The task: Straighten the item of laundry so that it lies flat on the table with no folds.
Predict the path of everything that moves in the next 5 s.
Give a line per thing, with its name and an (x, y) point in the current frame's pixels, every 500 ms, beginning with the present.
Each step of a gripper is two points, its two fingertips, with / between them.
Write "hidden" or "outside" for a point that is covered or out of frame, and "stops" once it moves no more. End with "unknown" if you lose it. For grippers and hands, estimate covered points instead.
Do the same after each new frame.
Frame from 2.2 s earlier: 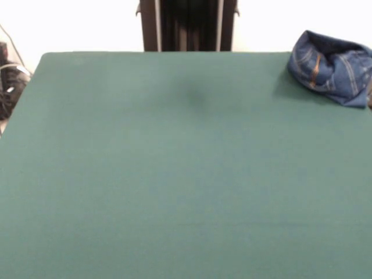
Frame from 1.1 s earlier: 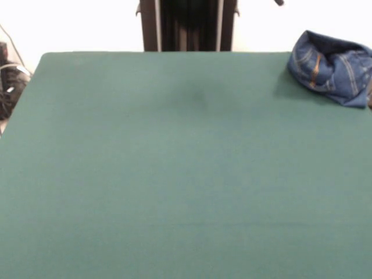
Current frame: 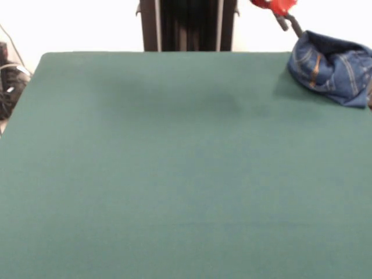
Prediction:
gripper: (298, 35)/(287, 29) (329, 29)/(317, 23) (347, 21)/(335, 14) (353, 20)/(341, 13) (354, 36)/(343, 28) (352, 49)/(341, 39) (343, 56)/(331, 45) (321, 52)/(319, 49) (308, 59)/(308, 59) (307, 59)/(307, 59) (317, 61)/(315, 59)

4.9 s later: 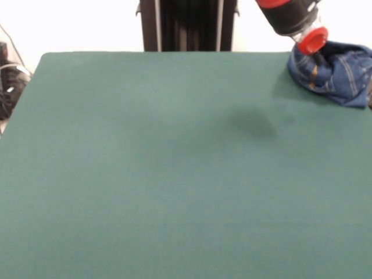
blue denim jeans: (333, 70) (333, 70) (333, 70) (333, 70) (334, 69) (336, 67) (337, 62) (337, 59) (341, 47) (346, 42) (351, 43)
gripper: (316, 61)/(314, 59) (334, 64)/(323, 53) (351, 60)/(339, 49) (345, 75)/(334, 64) (342, 80)/(332, 69) (352, 71)/(342, 61) (351, 56)/(351, 56) (351, 53)/(351, 53) (363, 18)/(362, 18) outside outside

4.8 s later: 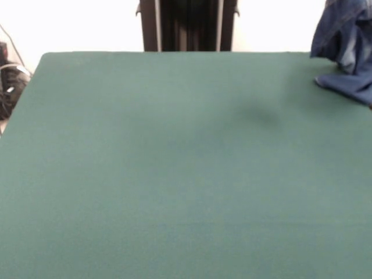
blue denim jeans: (349, 42) (356, 48) (365, 62) (369, 86) (370, 97) (367, 88) (359, 68) (345, 55) (323, 54) (310, 60) (301, 66)
gripper: outside outside outside outside outside outside (368, 26)/(368, 26) (315, 17)/(315, 17) (273, 3)/(273, 3) (253, 18)/(253, 18) (240, 32)/(240, 32)

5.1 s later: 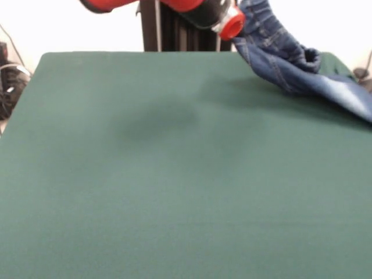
blue denim jeans: (300, 66) (289, 70) (274, 71) (265, 72) (262, 77) (259, 77) (255, 76) (247, 76) (237, 77) (232, 78) (232, 80)
gripper: (240, 33)/(239, 33) (217, 38)/(217, 37) (196, 28)/(196, 28) (181, 29)/(181, 28) (177, 40)/(177, 40) (174, 43)/(174, 43) (169, 41)/(169, 41) (157, 32)/(157, 32) (142, 25)/(142, 25) (137, 29)/(137, 29) (138, 31)/(137, 31)

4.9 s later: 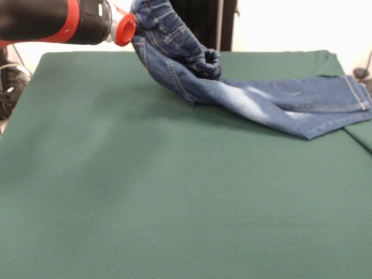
blue denim jeans: (232, 80) (232, 80) (227, 91) (226, 96) stops
gripper: (137, 31)/(137, 31) (138, 31)/(138, 31) (145, 31)/(128, 24) (127, 25)/(109, 20) (128, 22)/(109, 18) (159, 30)/(139, 27) (176, 39)/(156, 34) (177, 45)/(159, 37) (174, 49)/(159, 38) (152, 58)/(142, 45) (154, 73)/(149, 58)

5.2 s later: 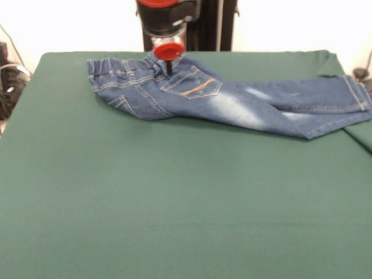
gripper: (165, 73)/(161, 57) (203, 53)/(203, 37) (210, 55)/(214, 41) (181, 82)/(188, 71) (176, 84)/(183, 73) (197, 76)/(204, 65) (199, 71)/(207, 61) (179, 75)/(188, 65) (188, 79)/(197, 68) (199, 79)/(207, 68) (197, 74)/(197, 74)

